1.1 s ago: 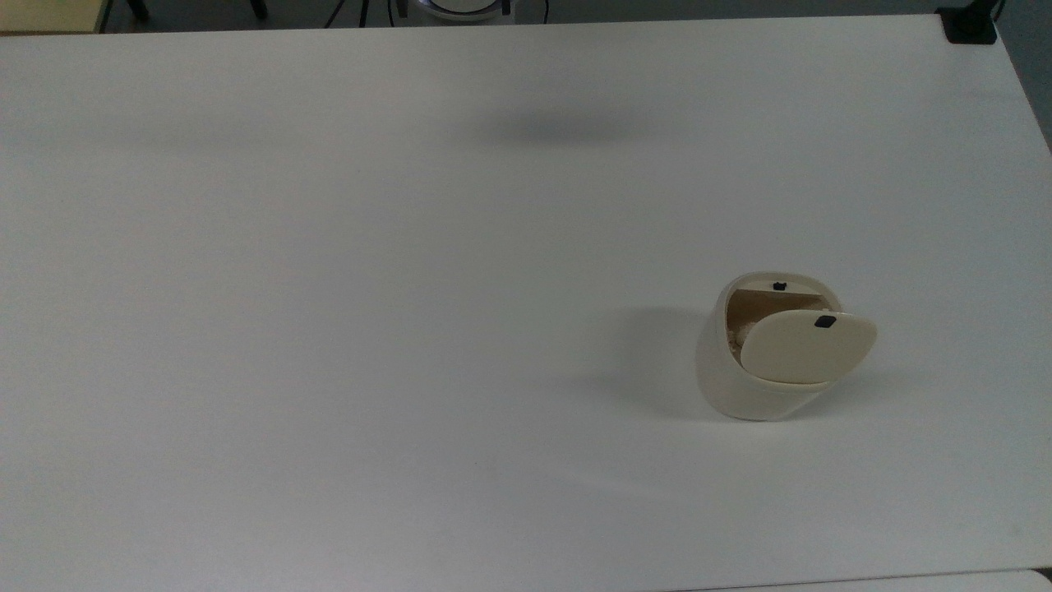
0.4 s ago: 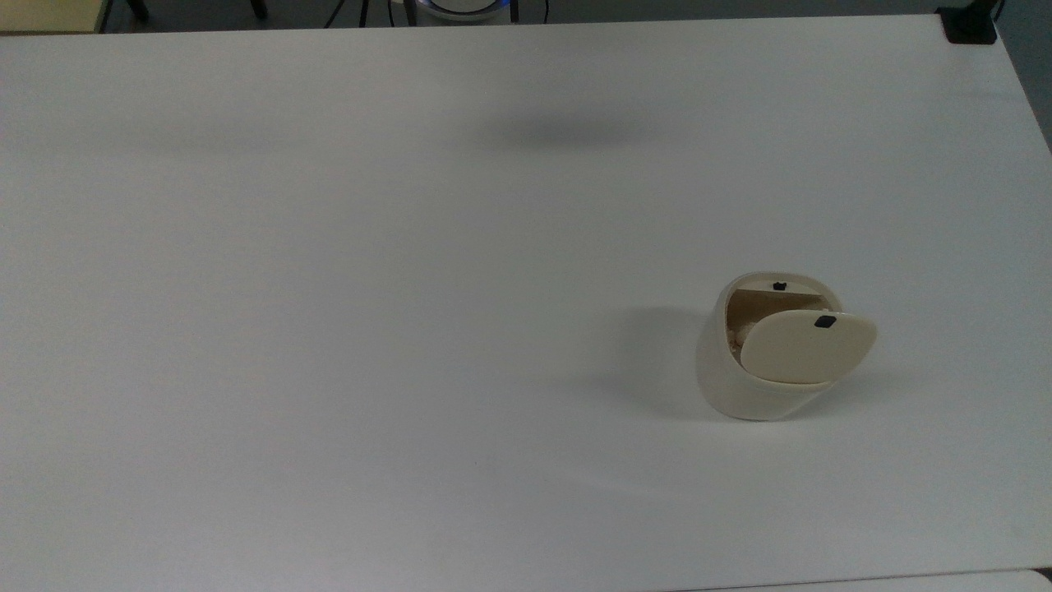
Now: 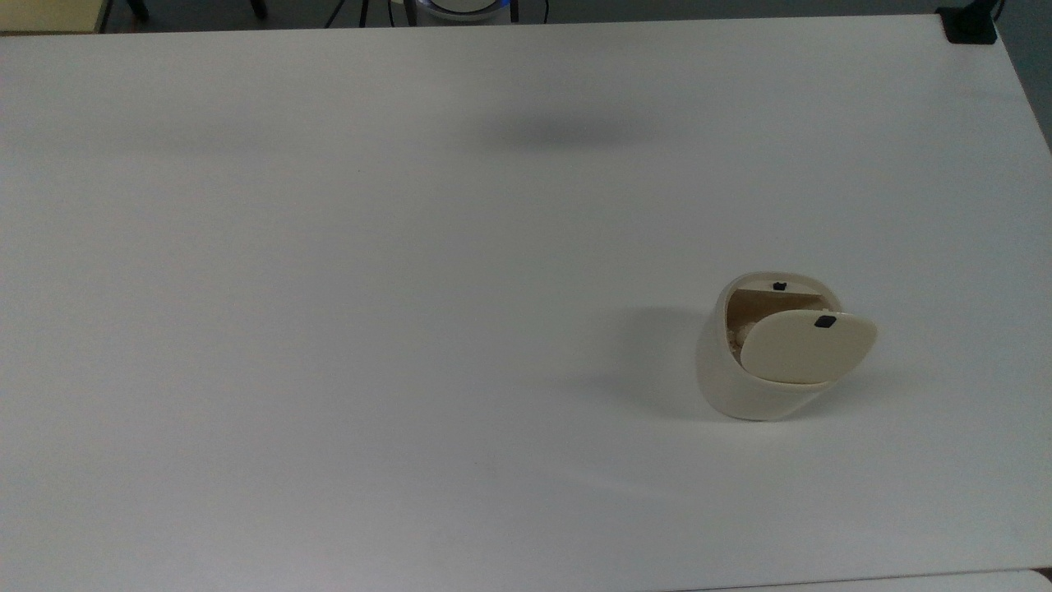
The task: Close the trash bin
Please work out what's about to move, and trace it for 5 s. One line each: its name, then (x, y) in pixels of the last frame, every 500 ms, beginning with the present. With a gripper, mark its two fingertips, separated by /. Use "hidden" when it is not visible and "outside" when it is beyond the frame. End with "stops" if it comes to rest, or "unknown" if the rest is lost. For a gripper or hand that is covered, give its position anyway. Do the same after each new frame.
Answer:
gripper: (415, 18)/(509, 15) (430, 40)/(517, 31) (548, 109)/(557, 108) (666, 199)/(667, 199) (753, 275)/(754, 275) (816, 326)/(817, 326) (827, 337)/(828, 337) (839, 330)/(840, 331) (835, 318)/(836, 318) (815, 314)/(816, 314) (792, 307)/(793, 307)

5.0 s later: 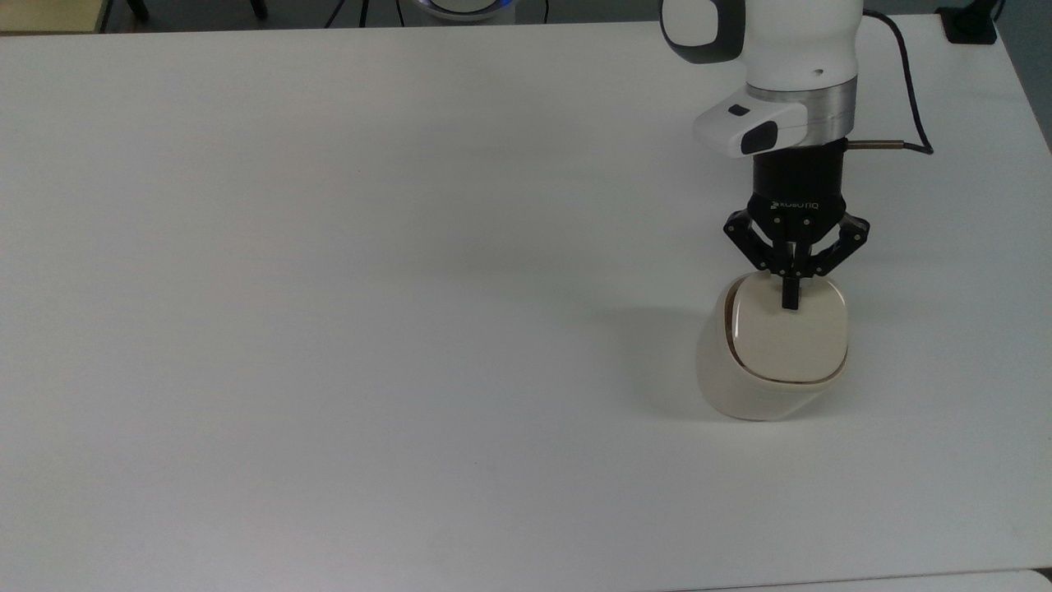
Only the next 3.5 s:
gripper: (794, 307)/(794, 307) (784, 297)/(785, 297) (784, 296)/(785, 296) (757, 254)/(759, 254) (651, 114)/(695, 127) outside/(586, 11) (384, 3)/(481, 9) (373, 7)/(470, 11)

